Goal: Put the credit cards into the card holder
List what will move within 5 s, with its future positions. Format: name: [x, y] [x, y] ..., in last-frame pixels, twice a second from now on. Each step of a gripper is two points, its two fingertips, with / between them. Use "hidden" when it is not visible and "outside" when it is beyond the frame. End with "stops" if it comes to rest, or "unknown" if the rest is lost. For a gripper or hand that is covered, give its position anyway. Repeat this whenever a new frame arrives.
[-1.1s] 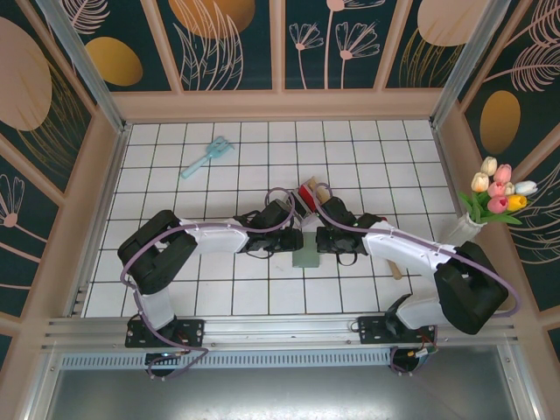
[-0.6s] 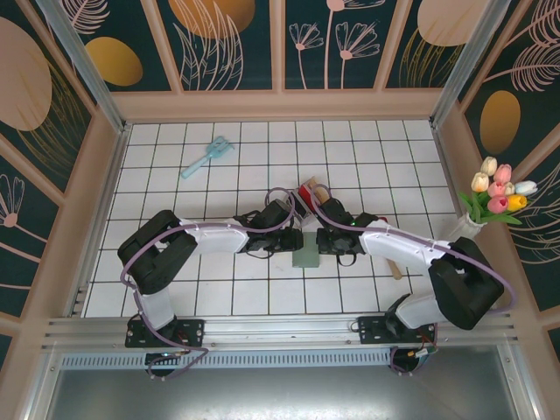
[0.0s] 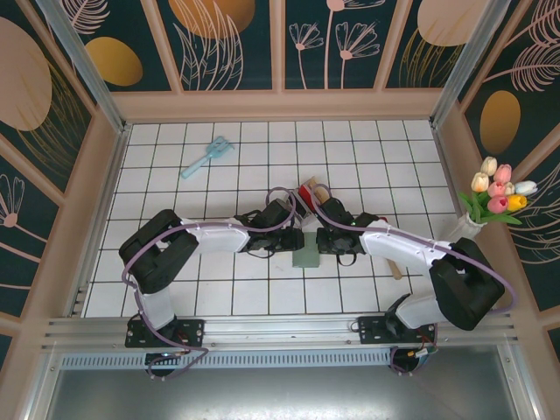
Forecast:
robot's right gripper: [324, 244]/[330, 245] [324, 243]/[328, 243] [323, 243]/[328, 244] [325, 244]/[326, 244] [312, 240]/[312, 240] [311, 244]/[312, 244] [310, 244]/[310, 244] [310, 246]/[310, 246] [309, 247]/[309, 248] [309, 249]/[309, 249] [306, 245]/[314, 246]

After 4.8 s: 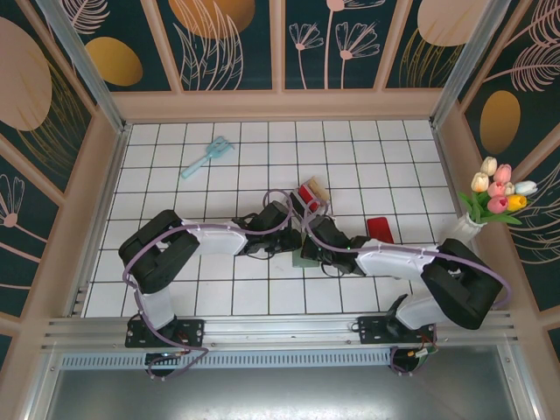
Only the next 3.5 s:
robot's left gripper: [293, 244]/[299, 243] [293, 244]/[300, 242] [257, 206]/[272, 203] [158, 206]/[188, 191] [134, 213]/[165, 197] [133, 208]/[164, 196] [141, 198]/[172, 189] [140, 197]/[171, 187]
robot's right gripper: [309, 246]/[309, 246] [313, 227]/[327, 231] [384, 187]/[409, 197] [384, 195]/[410, 201] [381, 189]/[405, 193] stops

